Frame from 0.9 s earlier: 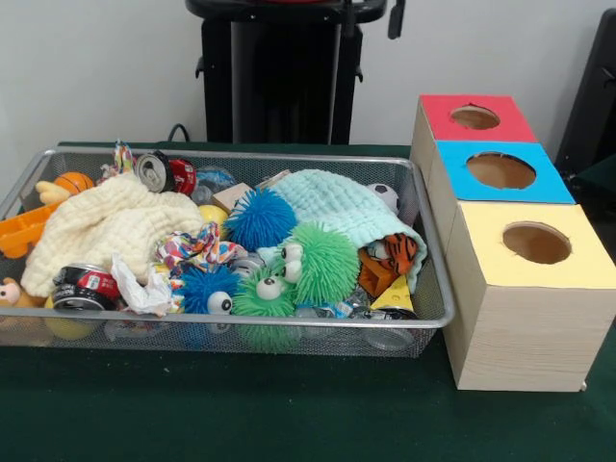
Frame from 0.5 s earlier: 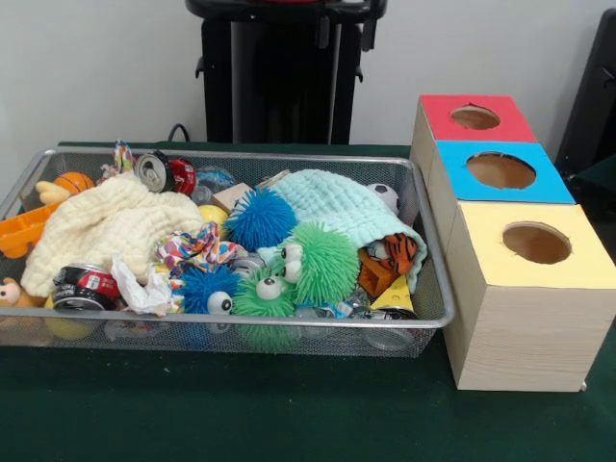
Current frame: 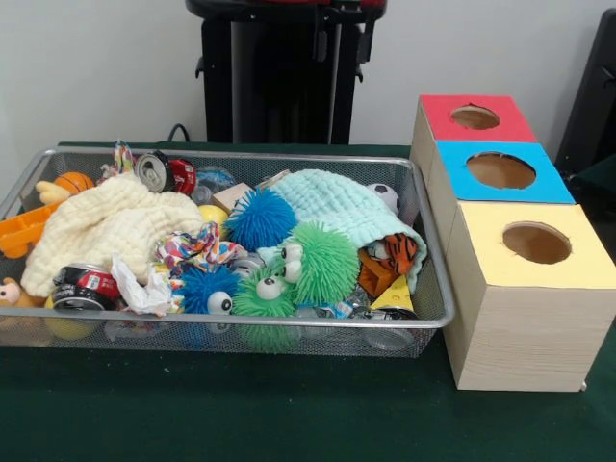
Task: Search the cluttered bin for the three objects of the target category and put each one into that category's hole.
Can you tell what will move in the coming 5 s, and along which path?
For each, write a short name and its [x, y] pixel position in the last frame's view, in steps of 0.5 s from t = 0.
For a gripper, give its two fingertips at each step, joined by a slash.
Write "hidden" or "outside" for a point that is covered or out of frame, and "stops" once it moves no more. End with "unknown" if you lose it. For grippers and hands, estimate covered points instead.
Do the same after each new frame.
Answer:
gripper: [353, 60]/[322, 58] [348, 81]/[318, 80] [361, 98]/[332, 98] [371, 111]/[344, 112] [367, 129]/[341, 130] [367, 137]/[342, 138] [365, 139]/[341, 141] [359, 149]/[335, 151] [351, 153]/[327, 155] [347, 147]/[322, 148] [346, 141]/[321, 143]

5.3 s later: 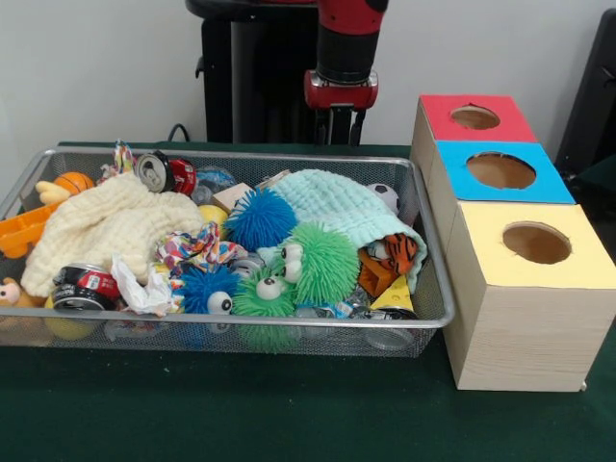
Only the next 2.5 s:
gripper: [346, 144]/[321, 145] [344, 159]/[318, 159] [343, 166]/[316, 166] [341, 164]/[314, 164] [340, 145]/[312, 144] [341, 127]/[312, 125]

